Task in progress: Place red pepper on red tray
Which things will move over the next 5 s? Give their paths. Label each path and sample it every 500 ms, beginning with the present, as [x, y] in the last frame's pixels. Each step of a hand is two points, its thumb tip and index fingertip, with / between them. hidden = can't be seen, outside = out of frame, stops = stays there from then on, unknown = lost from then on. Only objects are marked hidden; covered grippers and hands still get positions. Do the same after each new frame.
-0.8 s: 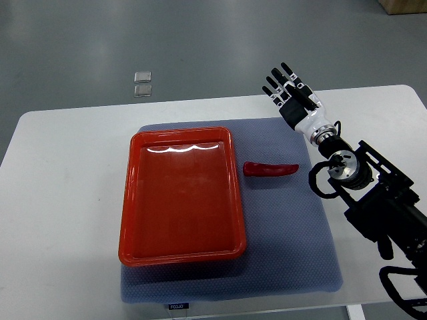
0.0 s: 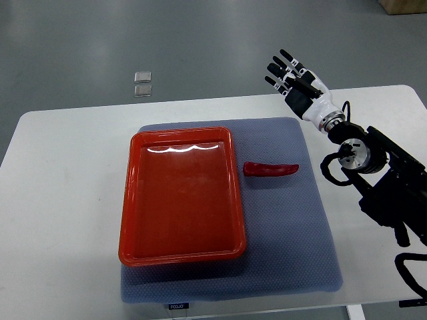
red pepper: [270, 169] [270, 169] [270, 169] [270, 169] [270, 169] [270, 169] [272, 164] [275, 156] [264, 133] [211, 142] [183, 171]
black and white robot hand: [290, 80]/[282, 51] [286, 121]/[274, 85] [281, 158]/[265, 116] [269, 173]/[250, 131] [267, 181]/[249, 140] [265, 189]/[248, 149] [267, 181]/[254, 149] [270, 169]/[261, 147] [258, 145]/[250, 126] [208, 154]/[197, 136] [182, 182]/[169, 166]

